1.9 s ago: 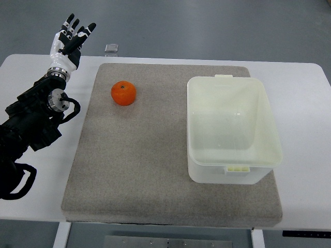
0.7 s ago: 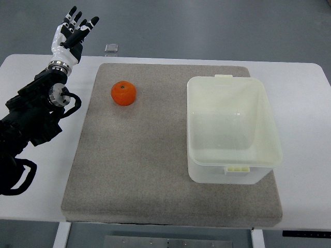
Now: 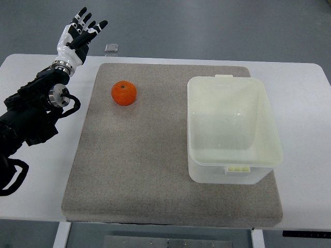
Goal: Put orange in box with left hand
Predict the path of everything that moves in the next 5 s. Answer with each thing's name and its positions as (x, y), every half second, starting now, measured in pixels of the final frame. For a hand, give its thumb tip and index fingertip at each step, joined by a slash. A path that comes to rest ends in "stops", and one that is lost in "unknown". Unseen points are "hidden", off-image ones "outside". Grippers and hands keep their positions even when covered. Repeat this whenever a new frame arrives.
orange: (124, 94) (124, 94) (124, 94) (124, 94) (124, 94) (124, 94) (124, 94) (123, 94) (122, 95) (118, 87) (136, 73)
white and black robot hand: (107, 22)/(85, 8) (128, 34)/(118, 3) (118, 63)/(129, 28) (97, 88)/(127, 62) (110, 103)/(140, 78) (115, 105)/(145, 81) (114, 105)/(144, 82) (115, 109)/(142, 89) (116, 108)/(138, 93) (115, 100)/(133, 86) (133, 87)/(152, 72)

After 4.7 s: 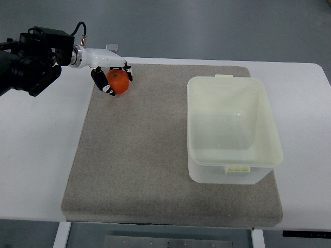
orange: (117, 82) (148, 67) (179, 53) (214, 66) (234, 93) (234, 112) (228, 118) (223, 118) stops
white and black robot hand: (114, 95)/(132, 81) (145, 83)/(165, 66) (175, 70)/(198, 52) (205, 85)/(235, 67) (223, 111)/(257, 97) (223, 129)/(255, 117) (219, 133)/(256, 117) (217, 131)/(268, 107) (209, 102)/(260, 68) (153, 30)/(179, 0) (129, 11)/(132, 0)

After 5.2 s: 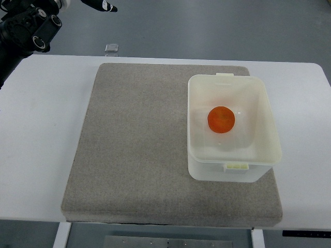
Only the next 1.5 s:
white and black robot hand: (117, 10)/(114, 0) (108, 18)/(89, 0) (99, 15)/(81, 0) (102, 27)/(87, 19)

